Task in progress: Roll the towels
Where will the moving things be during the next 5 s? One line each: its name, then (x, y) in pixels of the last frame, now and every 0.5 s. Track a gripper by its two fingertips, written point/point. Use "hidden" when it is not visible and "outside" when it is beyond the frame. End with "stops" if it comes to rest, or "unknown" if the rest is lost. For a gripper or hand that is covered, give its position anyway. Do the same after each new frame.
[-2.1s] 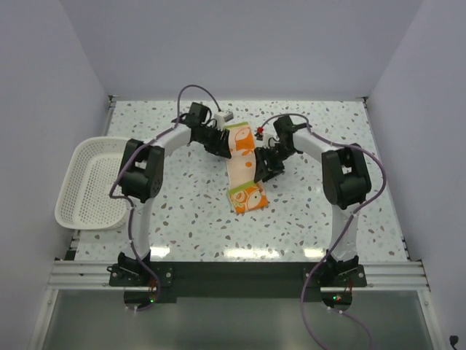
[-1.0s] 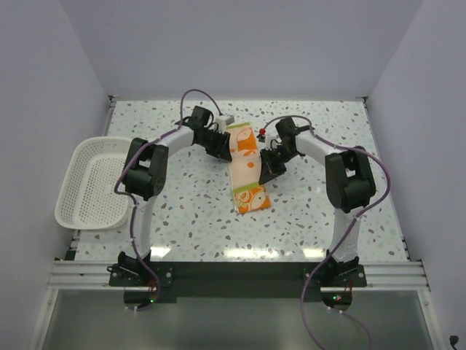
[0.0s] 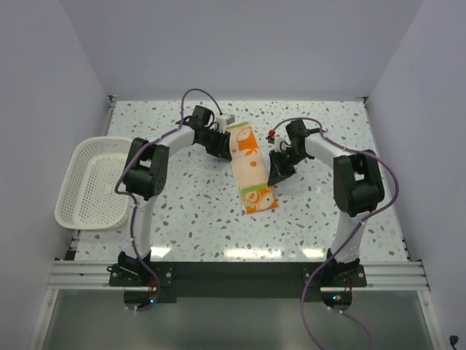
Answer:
robot's left gripper: (228, 157)/(231, 159) (218, 155)/(225, 159) (221, 183)/(224, 198) (238, 201)/(237, 216) (247, 203)/(247, 210) (245, 204)/(245, 206) (249, 206)/(249, 207) (245, 207)/(246, 208) (233, 201)/(235, 203) (213, 192)/(218, 200) (237, 198)/(236, 214)
robot's right gripper: (269, 184)/(269, 184) (266, 190)/(266, 190) (255, 191)/(264, 191) (258, 187)/(260, 186) (255, 200)/(257, 200) (271, 177)/(282, 174) (266, 205)/(271, 192) (256, 211)/(257, 202) (252, 208)/(253, 207) (249, 206)/(250, 206) (246, 209)/(247, 209)

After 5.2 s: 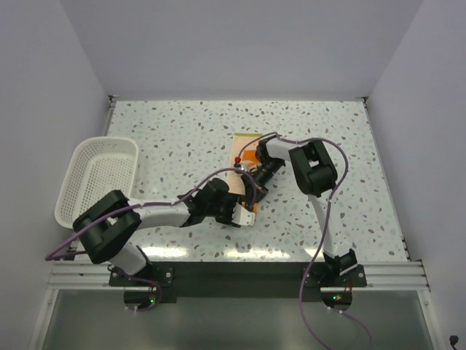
robot's left gripper: (239, 201)/(237, 215) (239, 205)/(239, 207) (241, 202)/(241, 203) (242, 201)/(242, 201) (240, 202)/(240, 202) (223, 196)/(226, 197) (202, 184)/(209, 192) (232, 199)/(231, 215) (239, 201)/(239, 204) (247, 204)/(248, 206) (248, 201)/(249, 202)
robot's right gripper: (246, 209)/(247, 209) (247, 204)/(250, 206) (271, 176)/(276, 173) (251, 205)/(254, 192) (248, 207)/(249, 198) (244, 203)/(244, 202) (244, 203)/(244, 202) (241, 206)/(241, 206) (245, 202)/(246, 202) (270, 165)/(275, 161) (264, 195)/(267, 187)

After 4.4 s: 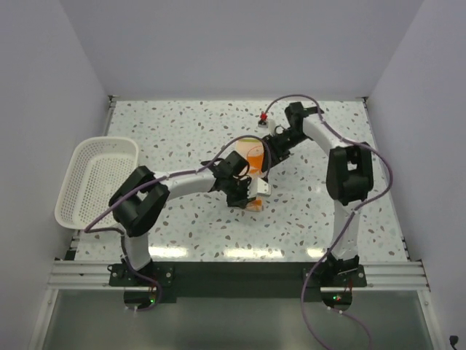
orange patterned towel: (248, 174) (247, 174) (247, 174) (245, 175) (238, 176) (240, 179) (237, 181) stops
robot's left gripper: (245, 205)/(245, 208) (248, 201)/(249, 202) (248, 202)/(249, 203) (246, 202)/(248, 203) (212, 186)/(218, 187) (195, 169)/(200, 171) (185, 163)/(192, 171) (221, 204)/(220, 221) (228, 199)/(226, 216) (229, 206)/(229, 211) (230, 204)/(229, 208)
robot's right gripper: (261, 171)/(266, 168) (271, 186)/(275, 180) (256, 204)/(257, 195) (254, 203)/(254, 202) (254, 201)/(254, 201) (253, 205)/(253, 204) (247, 206)/(247, 205) (241, 209)/(241, 209) (238, 210)/(238, 210) (238, 208)/(239, 207) (260, 173)/(265, 171)

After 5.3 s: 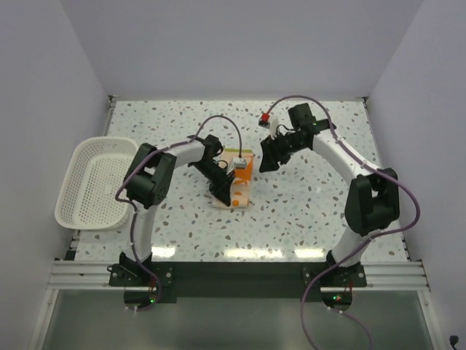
orange patterned towel: (234, 179) (232, 179) (226, 180) (221, 181) (220, 181) (216, 186) stops
robot's left gripper: (230, 202)/(230, 205) (230, 202)/(230, 203) (228, 205)/(229, 204) (211, 198)/(214, 198) (186, 173)/(192, 176) (191, 197)/(197, 217) (207, 205)/(206, 221) (210, 210)/(209, 213) (211, 205)/(211, 207) stops
robot's right gripper: (259, 171)/(265, 164) (237, 199)/(239, 187) (235, 202)/(235, 199) (226, 201)/(226, 199) (225, 201)/(225, 200) (217, 206)/(217, 206) (216, 210)/(217, 210) (223, 201)/(229, 200) (237, 180)/(242, 174) (217, 207)/(219, 194) (217, 205)/(217, 204)

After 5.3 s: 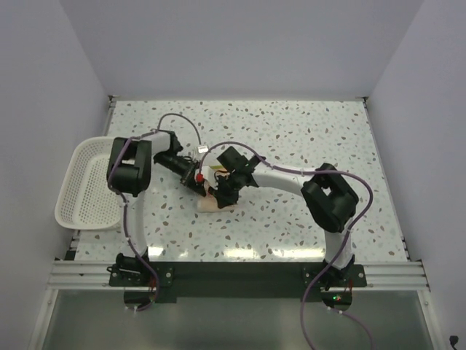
orange patterned towel: (216, 189) (215, 195) (213, 200) (214, 199) (216, 197) (216, 196) (216, 195) (216, 196) (216, 197) (218, 205) (213, 209)
robot's left gripper: (204, 193)/(206, 194) (174, 169)/(180, 177) (191, 197)/(194, 215) (209, 209)/(207, 220) (210, 213)/(209, 217) (212, 208)/(212, 210) (212, 206)/(212, 206) (212, 206)/(212, 206) (209, 199)/(210, 202) (174, 160)/(179, 167) (186, 177)/(191, 194)
robot's right gripper: (220, 206)/(220, 206) (218, 214)/(219, 214) (214, 215)/(214, 215) (214, 214)/(216, 214) (221, 203)/(227, 204) (241, 170)/(248, 166) (227, 200)/(231, 187) (219, 211)/(218, 200) (219, 206)/(219, 205) (221, 216)/(221, 215) (215, 219)/(215, 219)

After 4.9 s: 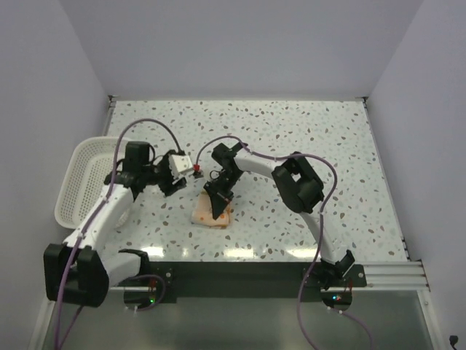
orange patterned towel: (213, 209) (213, 210) (213, 210) (214, 209) (215, 207) (218, 206) (218, 204) stops
robot's left gripper: (180, 169)/(186, 185) (206, 201)/(205, 219) (209, 203)/(207, 219) (211, 209)/(207, 225) (212, 214)/(211, 218) (214, 209)/(214, 212) (215, 206)/(215, 208) (215, 206)/(216, 207) (212, 203)/(214, 206) (189, 173)/(193, 180) (179, 165)/(185, 183)
robot's right gripper: (215, 219)/(215, 218) (215, 217)/(215, 217) (215, 216)/(216, 216) (216, 216)/(216, 216) (217, 211)/(222, 212) (246, 183)/(252, 179) (234, 205)/(239, 189) (224, 215)/(223, 200) (220, 205)/(220, 203) (223, 205)/(223, 202) (222, 207)/(222, 206)

